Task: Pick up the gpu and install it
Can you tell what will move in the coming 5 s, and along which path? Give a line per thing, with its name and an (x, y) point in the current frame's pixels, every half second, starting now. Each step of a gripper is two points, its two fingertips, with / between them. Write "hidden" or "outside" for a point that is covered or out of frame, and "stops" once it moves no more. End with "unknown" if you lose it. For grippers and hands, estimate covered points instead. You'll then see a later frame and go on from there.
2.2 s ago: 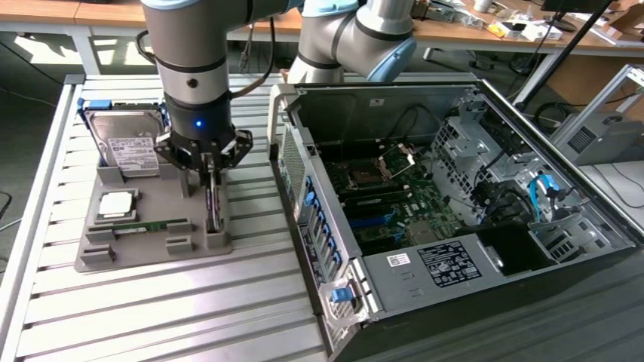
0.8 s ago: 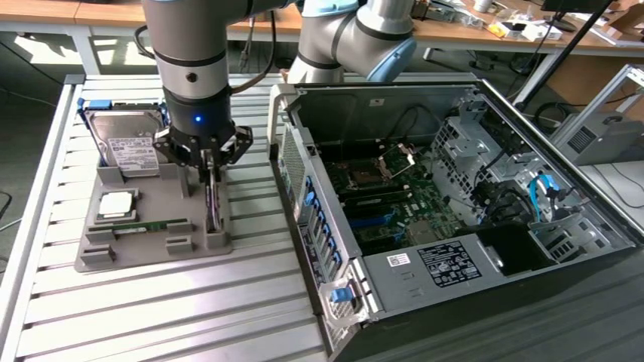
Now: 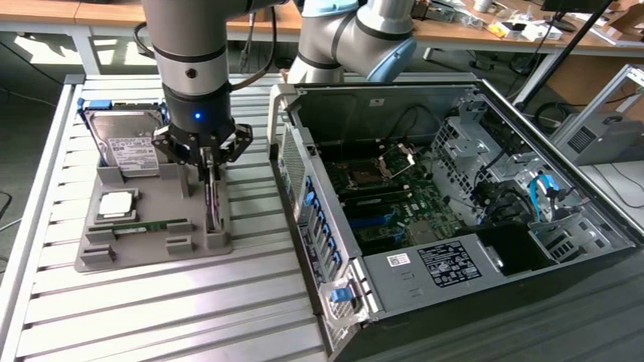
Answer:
slim graphics card: (211, 193) (211, 191) (211, 190) (211, 188) (211, 186) (211, 185) (211, 184) (210, 183) stops
gripper: (215, 176)/(203, 177) (215, 175)/(203, 176) (215, 173)/(202, 174) (214, 171)/(202, 172) (214, 169)/(202, 170) (214, 167)/(202, 168) (214, 166)/(202, 166) (214, 164)/(201, 165) stops

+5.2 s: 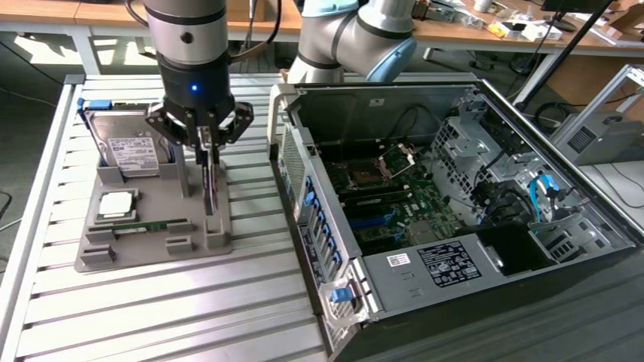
slim graphics card: (209, 178) (209, 177) (209, 175) (209, 173) (209, 172) (209, 170) (208, 168) (208, 166) (208, 164) stops
gripper: (213, 160)/(201, 160) (213, 158)/(201, 159) (213, 157)/(201, 157) (213, 155)/(200, 156) (213, 153)/(200, 153) (213, 150)/(200, 151) (213, 148)/(200, 149) (213, 147)/(199, 147) (212, 145)/(199, 145) stops

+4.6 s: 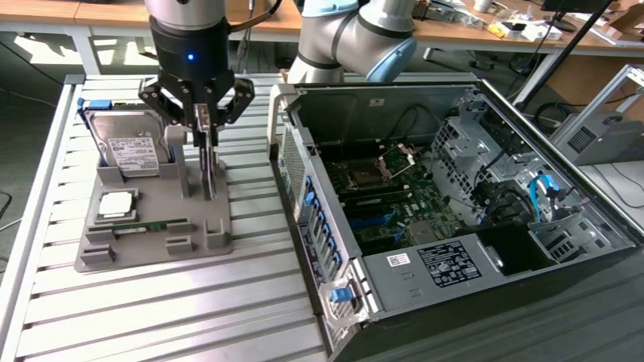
slim graphics card: (207, 162) (207, 160) (207, 159) (207, 157) (207, 156) (207, 154) (207, 152) (206, 150) (206, 148) stops
gripper: (212, 142)/(199, 143) (212, 140)/(199, 141) (212, 138)/(198, 139) (212, 137)/(198, 137) (212, 135)/(198, 135) (212, 133)/(198, 134) (211, 131)/(198, 131) (211, 129)/(197, 129) (211, 127)/(197, 127) (211, 124)/(197, 124) (211, 121)/(196, 121)

